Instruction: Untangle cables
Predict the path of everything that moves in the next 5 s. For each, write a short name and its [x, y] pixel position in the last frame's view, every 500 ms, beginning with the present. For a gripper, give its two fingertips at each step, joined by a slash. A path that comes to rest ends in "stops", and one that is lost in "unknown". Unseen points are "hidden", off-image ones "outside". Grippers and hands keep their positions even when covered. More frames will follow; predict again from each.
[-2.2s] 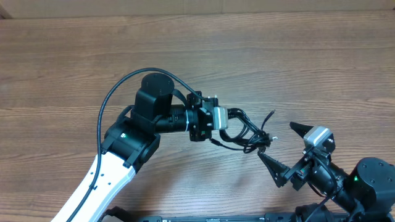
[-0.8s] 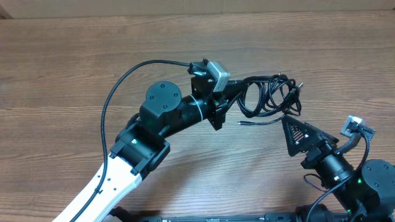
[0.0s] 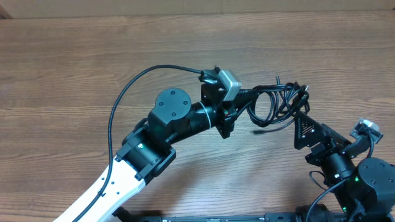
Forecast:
tangled black cable bundle: [281, 104] [279, 99] [281, 102] [282, 105] [282, 109] [286, 105] [283, 90] [278, 88] [277, 90] [282, 91] [273, 85]
robot's left gripper: [256, 95]/[256, 95] [254, 91]/[254, 91] [257, 95]/[258, 95] [261, 103]/[261, 103] [265, 105]/[265, 106] [267, 96]/[268, 97] [261, 80]/[261, 81] [257, 80]/[257, 80] [259, 83]/[259, 84] [265, 84]/[266, 84] [263, 82]/[264, 83]
robot's right gripper: [297, 115]/[321, 126] [288, 117]/[311, 126] [281, 116]/[303, 119] [290, 113]/[315, 122] [287, 114]/[312, 125] [287, 115]/[313, 127] [287, 117]/[313, 129] [288, 115]/[314, 127] [280, 107]/[302, 116] [275, 111]/[295, 118] [273, 112]/[293, 119]

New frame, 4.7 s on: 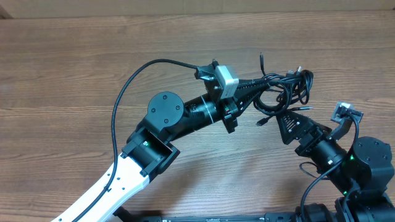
tangled black cable bundle: [285, 91] [265, 81] [255, 76] [269, 85] [275, 87] [281, 87] [287, 87] [297, 91] [297, 92] [284, 82] [283, 83]
robot's left gripper: [266, 85]/[266, 86] [249, 71]/[249, 72] [236, 67]/[236, 67] [248, 74]/[248, 75] [254, 76]/[254, 77] [261, 81]/[261, 81] [271, 81]/[271, 81] [283, 86]/[283, 86] [281, 85]/[281, 85] [261, 68]/[261, 68] [265, 75]/[265, 75]
robot's right gripper: [275, 111]/[294, 118] [272, 113]/[291, 120] [270, 108]/[281, 111] [273, 106]/[279, 107] [276, 104]/[281, 105] [279, 102]/[283, 104] [281, 100]/[285, 103] [278, 99]/[280, 101] stops

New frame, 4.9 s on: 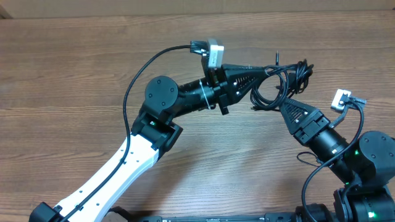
tangled black cable bundle: [283, 83] [284, 84] [284, 84] [287, 86] [292, 90] [292, 90] [284, 87] [279, 84] [273, 74] [272, 68] [270, 73]
robot's left gripper: [265, 74]/[265, 74] [268, 77]/[268, 77] [265, 75]/[265, 75] [273, 83]/[273, 83] [278, 89]/[279, 89] [276, 86]/[276, 86] [261, 73]/[261, 73] [258, 64]/[258, 64] [255, 58]/[255, 58] [255, 55]/[255, 55] [255, 61]/[255, 61]
robot's right gripper: [276, 99]/[280, 102] [277, 98]/[281, 102] [277, 98]/[281, 101] [278, 98]/[282, 101] [280, 99]/[281, 99] [280, 101]/[280, 101] [274, 105]/[274, 105] [263, 116]/[263, 116] [259, 119]/[259, 119] [257, 121]/[264, 119] [262, 109]/[269, 107]

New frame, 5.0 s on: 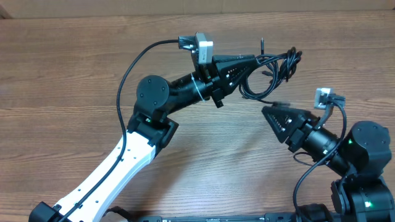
tangled black cable bundle: [270, 73] [270, 79] [273, 82] [278, 86] [281, 88] [284, 90] [280, 92] [272, 100] [270, 102] [260, 115] [256, 121]
robot's left gripper: [255, 61]/[255, 61] [256, 67]/[256, 67] [259, 70]/[259, 70] [264, 74]/[264, 74] [269, 78]/[269, 78] [272, 80]/[272, 81] [268, 73]/[268, 74] [261, 67]/[261, 67] [247, 60]/[259, 86] [235, 88]/[226, 126] [236, 92]/[229, 118]
robot's right gripper: [262, 109]/[269, 107] [267, 101]/[273, 100] [268, 99]/[275, 99] [268, 98]/[274, 100] [269, 98]/[273, 100] [270, 98]/[271, 98] [268, 102]/[268, 102] [262, 110]/[262, 110] [261, 114]/[261, 114] [256, 131]/[256, 131] [249, 139]/[249, 139]

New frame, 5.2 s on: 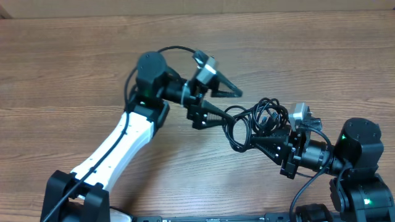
tangled black cable bundle: [256, 122] [257, 120] [257, 120] [259, 116] [262, 107] [260, 95] [249, 88] [245, 91] [253, 101] [257, 99] [256, 96]
robot's left gripper: [243, 97]/[235, 122] [258, 117]/[246, 142] [258, 120]/[255, 128] [258, 121]/[258, 122] [263, 104]/[263, 105] [263, 94]/[263, 95] [240, 75]/[240, 76] [239, 94]/[238, 95] [251, 113]/[251, 114] [253, 102]/[252, 103] [249, 102]/[249, 103]
robot's right gripper: [249, 140]/[249, 140] [248, 137]/[248, 137] [248, 138]/[248, 138] [249, 137]/[249, 137] [250, 138]/[250, 138] [250, 138]/[250, 137] [248, 141]/[259, 128] [259, 115]/[275, 112] [263, 111]/[277, 114] [262, 115]/[277, 118] [263, 117]/[279, 119]

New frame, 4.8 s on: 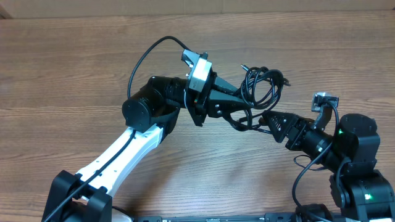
tangled black cable bundle: [257, 97] [253, 96] [256, 98] [259, 100] [262, 111] [264, 125] [262, 128] [258, 125] [255, 104] [251, 80] [232, 101]
robot's left gripper: [252, 103]/[252, 104] [250, 98]/[249, 100] [260, 108]/[259, 109] [255, 101]/[254, 102] [266, 122]/[266, 123] [259, 140]/[258, 141] [258, 142]/[258, 142] [257, 141]/[256, 141] [251, 116]/[251, 116] [252, 68]/[252, 68] [241, 95]/[241, 95]
robot's right gripper: [263, 116]/[276, 119] [265, 121]/[283, 119] [264, 122]/[284, 118] [262, 124]/[282, 119] [263, 127]/[285, 122] [270, 122]/[296, 122] [276, 122]/[304, 125] [289, 122]/[321, 129] [270, 130]/[300, 121] stops

